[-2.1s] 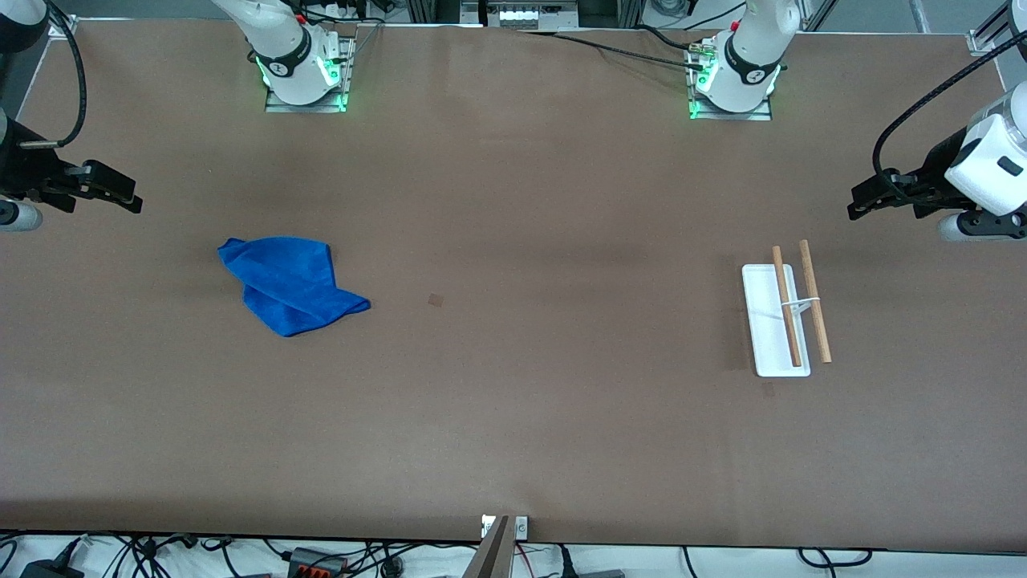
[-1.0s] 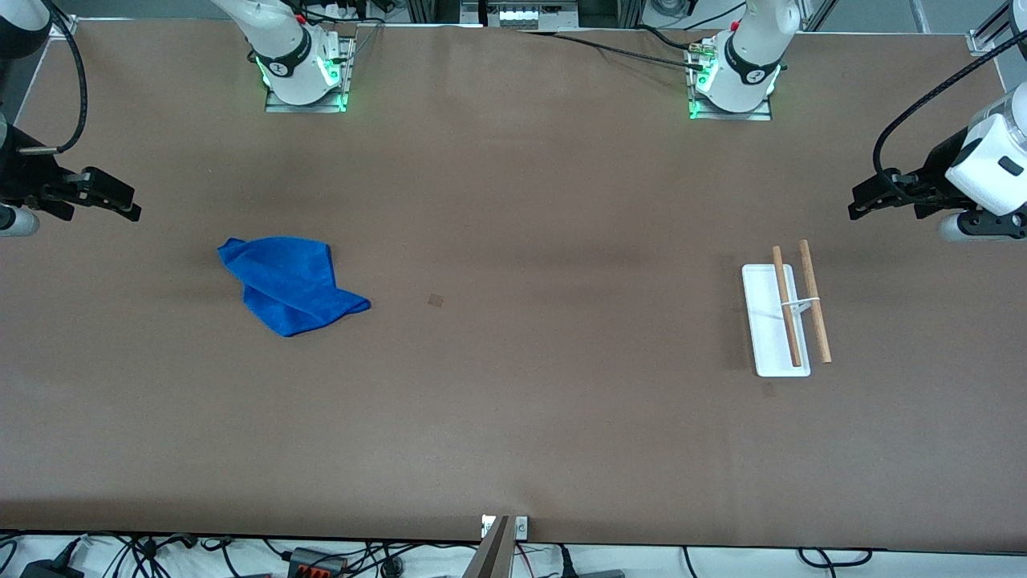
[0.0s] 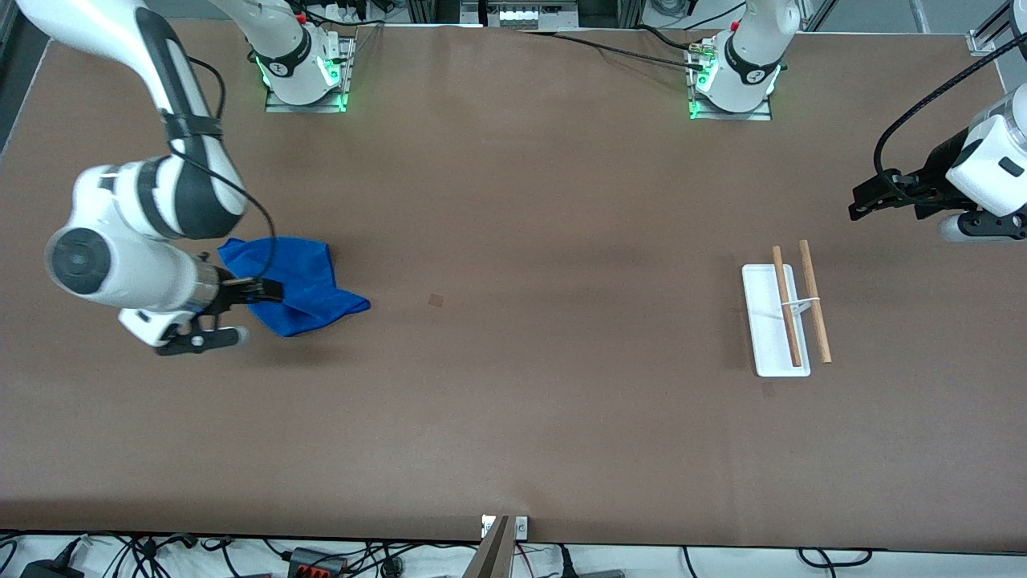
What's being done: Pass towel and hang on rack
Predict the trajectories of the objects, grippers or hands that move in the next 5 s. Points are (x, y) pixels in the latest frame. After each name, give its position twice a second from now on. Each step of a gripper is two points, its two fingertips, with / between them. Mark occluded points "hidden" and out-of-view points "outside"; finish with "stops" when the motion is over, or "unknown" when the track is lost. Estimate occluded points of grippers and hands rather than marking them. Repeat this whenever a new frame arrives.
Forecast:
blue towel: (292, 284) (292, 284) (292, 284) (292, 284) (292, 284) (293, 284) (296, 284) (355, 306) (501, 257) (521, 257) (571, 246)
robot's left gripper: (853, 214)/(914, 214) (853, 214)/(914, 214) (853, 214)/(914, 214) (854, 214)/(914, 214) (853, 214)/(914, 214) (854, 214)/(914, 214) (854, 214)/(914, 214) (854, 214)/(914, 214) (852, 211)/(912, 210) (834, 222)/(891, 229) (784, 232)/(835, 252)
robot's right gripper: (227, 305)/(275, 298) (309, 306)/(346, 284) (326, 321)/(348, 285) (347, 331)/(360, 291) (350, 321)/(356, 292) (353, 309)/(355, 298) (344, 307)/(345, 307) (351, 284)/(352, 283) (485, 226)/(486, 225) (550, 216)/(551, 215) (580, 207)/(581, 206)

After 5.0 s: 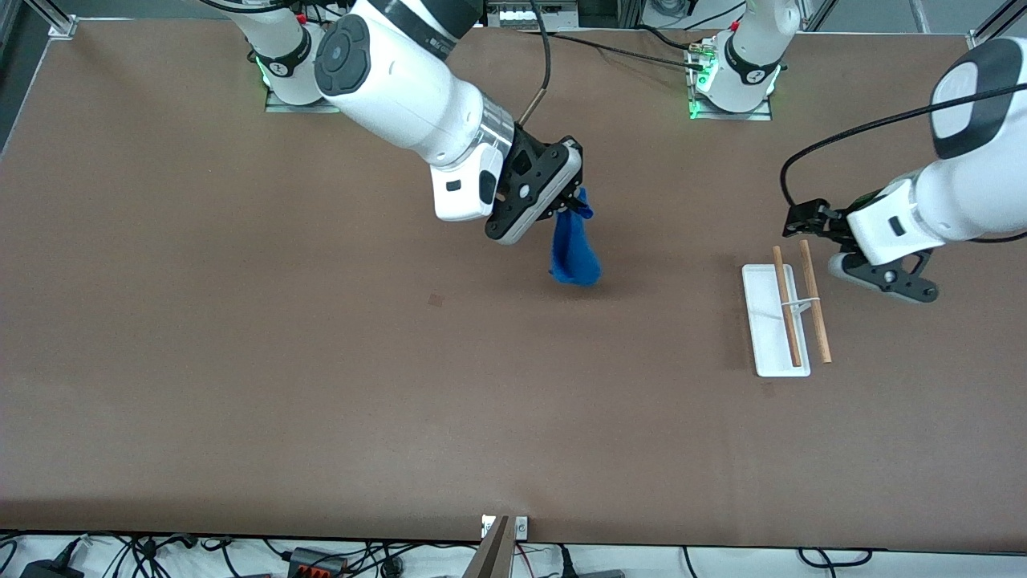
blue towel: (573, 246) (555, 246) (557, 247) (560, 249) (573, 247) (563, 249) (563, 249) (562, 249) (580, 258) (615, 275) (651, 292)
robot's left gripper: (788, 231)/(839, 250) (763, 234)/(809, 265) (714, 243)/(740, 290) (650, 258)/(657, 307) (585, 256)/(585, 304) (579, 253)/(576, 300) (566, 251)/(562, 289) (561, 268)/(561, 272) (563, 271)/(562, 273) (596, 284)/(596, 286) (652, 285)/(652, 287)
robot's right gripper: (578, 208)/(579, 207) (592, 200)/(593, 199) (592, 203)/(593, 203) (595, 207)/(595, 206) (595, 208)/(595, 207) (595, 208)/(596, 207) (594, 209)/(595, 208) (594, 210)/(595, 209) (585, 221)/(600, 205) (566, 243)/(611, 197) (523, 266)/(572, 230)

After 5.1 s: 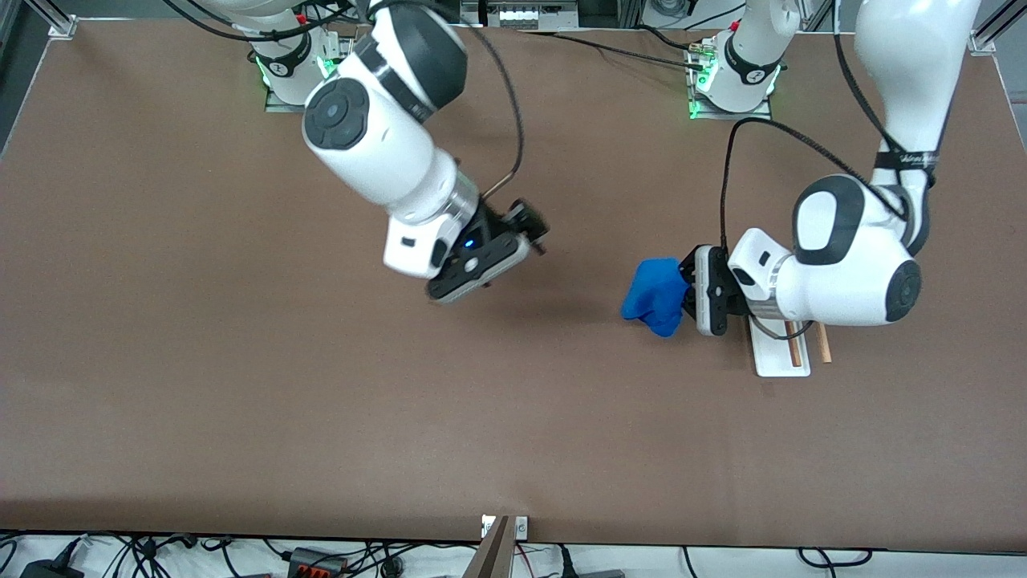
blue towel: (658, 295) (712, 295) (736, 300) (770, 303) (798, 307) (813, 305) (815, 308) (814, 312) stops
robot's left gripper: (663, 283)/(664, 285) (722, 283)/(723, 285) (751, 286)/(752, 288) (787, 290)/(788, 291) (821, 292)/(822, 294) (836, 289)/(837, 291) (839, 293)/(840, 295) (844, 296)/(845, 298) (841, 308)/(842, 310) (839, 310)/(841, 314) (835, 302)/(846, 322)
robot's right gripper: (491, 280)/(541, 249) (366, 304)/(419, 291) (277, 329)/(330, 328) (232, 328)/(287, 331) (227, 319)/(282, 322) (230, 317)/(285, 319) (233, 316)/(289, 318) (150, 309)/(208, 314) (44, 270)/(107, 274) (56, 252)/(119, 255) (69, 238)/(130, 241)

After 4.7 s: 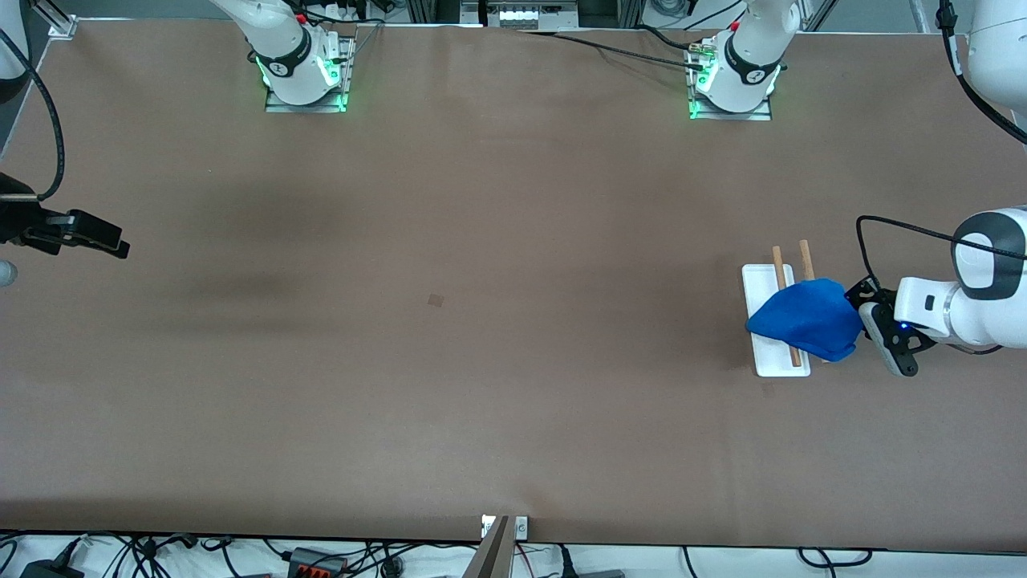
robot's left gripper: (836, 305)/(843, 319) (839, 296)/(855, 326) (856, 290)/(873, 324) (866, 282)/(881, 316) (881, 277)/(903, 320) (898, 274)/(929, 315) (896, 271)/(931, 311) (884, 260)/(936, 291) (860, 238)/(924, 249) (850, 218)/(913, 227) (842, 213)/(903, 221)
robot's right gripper: (62, 248)/(124, 252) (80, 228)/(140, 230) (78, 225)/(140, 225) (67, 208)/(130, 209) stops

